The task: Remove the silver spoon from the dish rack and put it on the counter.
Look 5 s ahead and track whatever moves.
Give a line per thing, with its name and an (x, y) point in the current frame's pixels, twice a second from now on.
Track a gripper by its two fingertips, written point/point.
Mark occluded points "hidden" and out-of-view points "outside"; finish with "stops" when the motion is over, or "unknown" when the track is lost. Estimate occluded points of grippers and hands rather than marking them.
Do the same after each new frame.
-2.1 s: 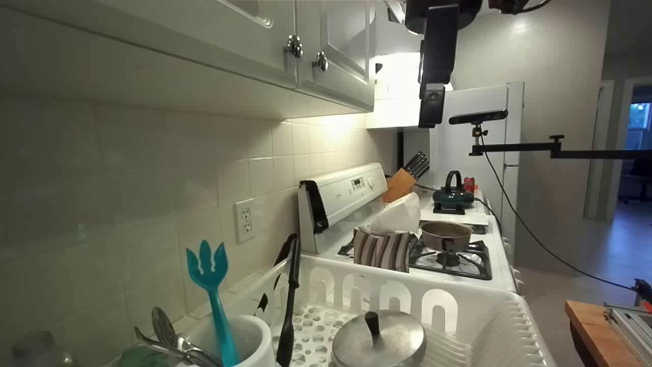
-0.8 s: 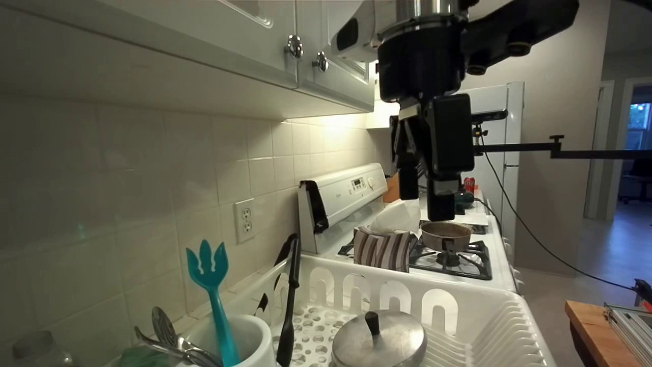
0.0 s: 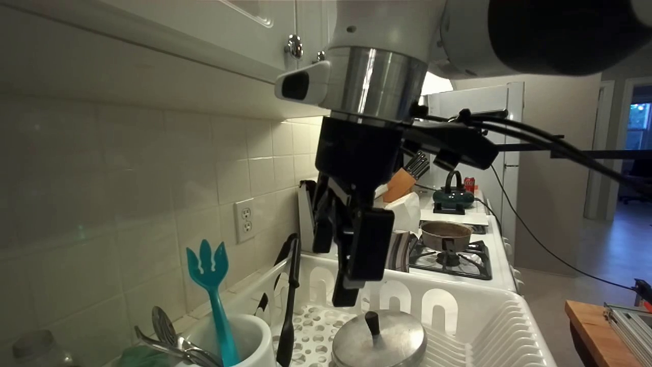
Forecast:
gripper: (321, 252)/(341, 299) (279, 260)/(292, 316) (250, 273)/(258, 334) (241, 277)/(237, 338) (209, 291)/(188, 358) (196, 293)/(163, 359) (186, 307)/(161, 351) (190, 308)/(169, 344) (193, 294)/(155, 358) (180, 303)/outside (163, 312)/outside

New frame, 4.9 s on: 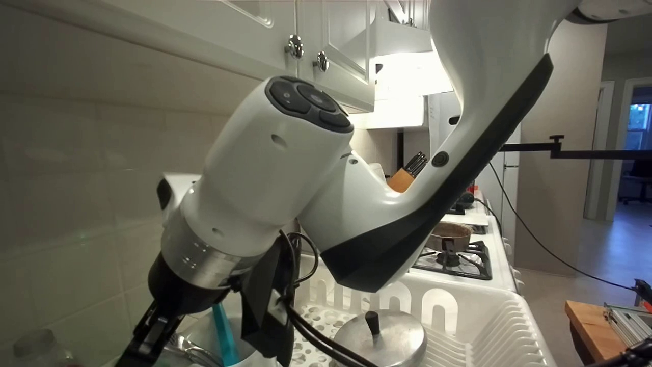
silver spoon: (179, 349) (185, 346) (190, 345) (192, 343) (185, 339) (187, 336) (193, 337) (194, 302) (198, 280) (212, 273) (256, 301)
gripper: (164, 312)/outside (154, 323)/(130, 360) (144, 337)/(138, 345) (141, 334)/(135, 341) (134, 321)/(128, 328) (138, 313)/(132, 320) (150, 315)/(144, 322) (158, 272)/(152, 278) (164, 250)/(158, 255) (173, 243)/(168, 248) (208, 228)/(204, 234)

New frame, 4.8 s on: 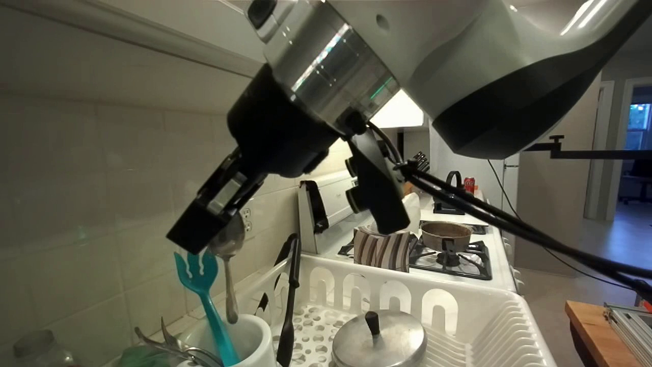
silver spoon: (228, 261) (295, 355) (318, 362) (308, 364) (302, 365) hidden hidden hidden hidden hidden hidden
gripper: (190, 229)/(185, 235) (239, 226)/(236, 232) (258, 231)/(256, 236) (263, 233)/(261, 239) (267, 241)/(265, 247) (296, 280)/(290, 316) (311, 322)/outside (316, 348)/outside (322, 356)/outside (326, 363)/outside outside

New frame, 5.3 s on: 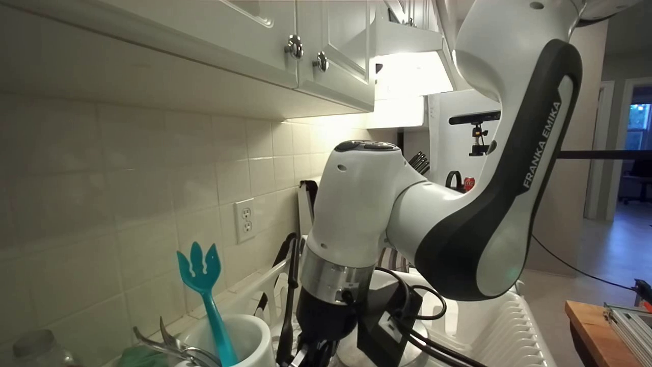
silver spoon: hidden hidden hidden hidden hidden hidden hidden hidden (346, 363) (362, 358) (363, 313)
teal plastic salad fork: (210, 307) (210, 307) (210, 307) (210, 307) (202, 309) (189, 313) stops
white plastic dish rack: (371, 322) (371, 322) (371, 322) (371, 322) (364, 322) (354, 323) stops
gripper: outside outside outside outside outside outside outside outside (325, 360)/(323, 363) (350, 359)/(347, 362) (344, 315)/(342, 318)

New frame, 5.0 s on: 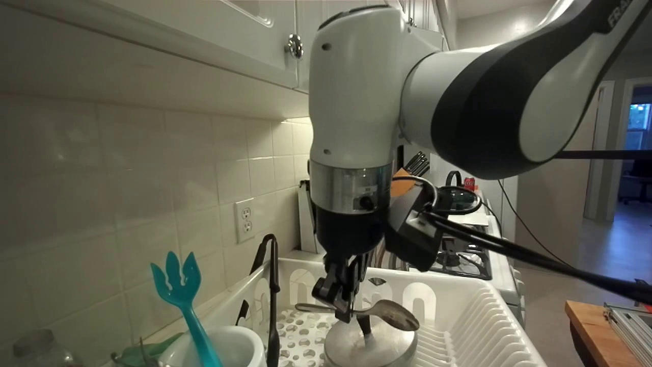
silver spoon: (363, 313) (392, 290) (427, 271) (428, 262) (428, 252) (429, 243) (426, 237) (423, 234) (419, 246) (418, 261) (418, 277)
gripper: (344, 315)/(342, 318) (371, 293)/(370, 296) (407, 274)/(407, 277) (400, 247)/(400, 249) (405, 241)/(405, 244) (414, 245)/(414, 247) (414, 244)/(414, 246) (411, 234)/(410, 236) (408, 247)/(407, 249) (404, 263)/(404, 265) (412, 276)/(411, 278)

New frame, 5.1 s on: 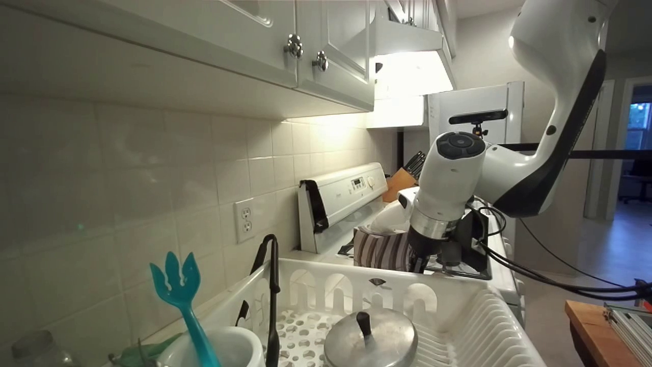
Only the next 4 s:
gripper: (413, 277)/(412, 279) (417, 279)/(416, 280) (422, 285)/(421, 287) (425, 284)/(421, 295) (426, 269)/(416, 293) (425, 255)/(412, 280) (419, 241)/(409, 264) (425, 239)/(414, 257) (440, 215)/(428, 229)

